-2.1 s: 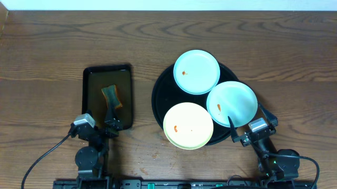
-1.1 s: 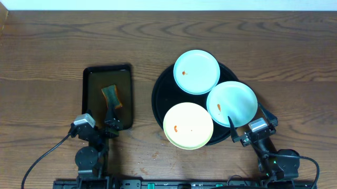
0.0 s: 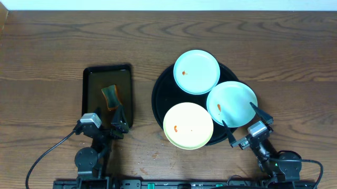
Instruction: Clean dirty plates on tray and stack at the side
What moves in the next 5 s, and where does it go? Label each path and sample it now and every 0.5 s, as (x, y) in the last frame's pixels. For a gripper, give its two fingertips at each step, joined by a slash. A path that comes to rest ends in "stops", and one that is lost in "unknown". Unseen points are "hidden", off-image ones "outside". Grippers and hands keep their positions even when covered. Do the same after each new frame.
green and orange sponge: (112, 97) (112, 97) (112, 97) (112, 97) (112, 99) (112, 101) (111, 102) (111, 104) (110, 106) stops
robot's left gripper: (99, 107)/(120, 106) (94, 102)/(116, 98) (99, 97)/(121, 91) (101, 98)/(113, 93) (111, 99)/(113, 99) (103, 96)/(111, 93) (107, 94)/(109, 93) (102, 90)/(103, 89) (105, 99)/(107, 98) (102, 99)/(112, 96) (100, 102)/(115, 97)
robot's right gripper: (223, 120)/(249, 104) (226, 110)/(252, 93) (218, 81)/(239, 73) (215, 83)/(234, 78) (215, 83)/(234, 78) (215, 83)/(234, 78) (215, 83)/(234, 78) (212, 93)/(231, 89) (208, 103)/(222, 101) (210, 82)/(221, 81) (214, 67)/(223, 67)

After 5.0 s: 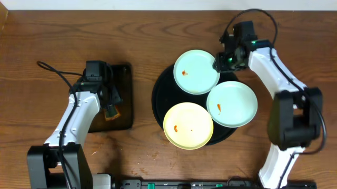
green and orange sponge: (110, 108) (110, 108) (110, 108) (110, 108) (110, 108) (110, 108) (110, 108) (110, 108) (110, 108) (115, 90) (174, 67)
pale green plate: (196, 72) (197, 72) (197, 71) (197, 67) (197, 68) (197, 73) (196, 78) stops
robot's left gripper: (100, 102)/(115, 97) (100, 102)/(116, 97) (100, 102)/(116, 97) (100, 102)/(116, 97) (99, 102)/(115, 97) (98, 102)/(115, 97) (99, 103)/(115, 97) (109, 106)/(110, 105) (109, 109)/(111, 109) (114, 91)/(115, 91) (173, 68)/(174, 68)
robot's right gripper: (214, 67)/(223, 67) (217, 72)/(219, 72) (217, 72)/(220, 73) (219, 70)/(219, 70) (218, 72)/(218, 72) (217, 74)/(217, 74) stops

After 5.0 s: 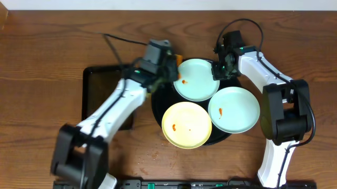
green and orange sponge: (174, 67) (194, 82) (181, 75) (167, 67) hidden (106, 105) stops
robot's left gripper: (173, 68)/(174, 68) (193, 82)/(194, 82) (175, 78)/(176, 78) (164, 71)/(165, 72) (117, 82)/(118, 82) (100, 103)/(109, 99) (145, 76)/(155, 74) (171, 82)/(179, 81) (175, 83)/(176, 83) stops

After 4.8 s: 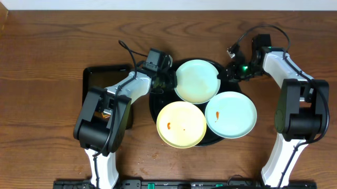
pale green plate: (197, 81) (197, 81) (197, 81) (195, 81) (172, 79) (144, 77) (115, 74) (113, 74) (117, 75) (127, 86) (197, 53)
robot's left gripper: (176, 83)/(176, 83) (176, 82)/(177, 82) (175, 82)/(179, 82) (160, 76)/(171, 75) (95, 86)/(108, 80) (87, 97)/(100, 90) (83, 100)/(97, 93) stops
robot's right gripper: (218, 77)/(218, 77) (211, 78)/(213, 78) (212, 79)/(212, 79) (212, 79)/(212, 79) (186, 74)/(187, 74) (132, 78)/(133, 77) (128, 69)/(128, 68) (130, 60)/(131, 59) (130, 60)/(131, 59) (146, 67)/(146, 67) (222, 50)/(222, 50)

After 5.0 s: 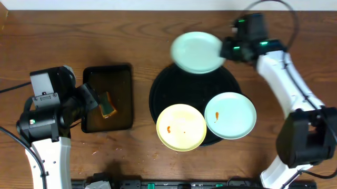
pale green plate: (197, 53) (283, 65) (304, 86) (316, 99) stops
pale green plate: (230, 115) (230, 115) (230, 115) (229, 112) (226, 103) (224, 94) (216, 89) (203, 89) stops
robot's left gripper: (82, 99)/(96, 92) (82, 98)/(96, 91) (82, 98)/(96, 90) (93, 96)/(107, 90) (112, 95)/(127, 92) (112, 94)/(127, 91) (112, 94)/(127, 91) (103, 93)/(118, 90) (100, 98)/(114, 94) (102, 105)/(109, 102) (104, 98)/(114, 95)
robot's right gripper: (222, 50)/(222, 50) (307, 77)/(307, 77) (331, 112)/(334, 119) (308, 74)/(316, 85) (252, 111)/(266, 116) (250, 117)/(250, 117) (237, 85)/(237, 85) (226, 91)/(226, 91) stops

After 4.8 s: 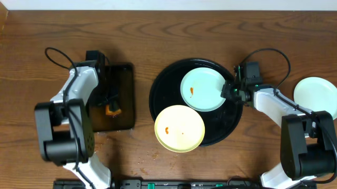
green and orange sponge: (112, 104) (113, 106) (113, 107) (111, 106) (112, 104) (132, 95) (180, 75) (200, 93) (189, 85) hidden (107, 90)
robot's left gripper: (109, 102)/(112, 101) (105, 105)/(116, 101) (113, 113)/(114, 113) (105, 103)/(114, 100) (111, 105)/(112, 105) (119, 79)/(120, 79) (179, 75)/(180, 75) (197, 93)/(198, 93) (183, 84)/(184, 85) (161, 73)/(162, 73) (106, 84)/(107, 84)

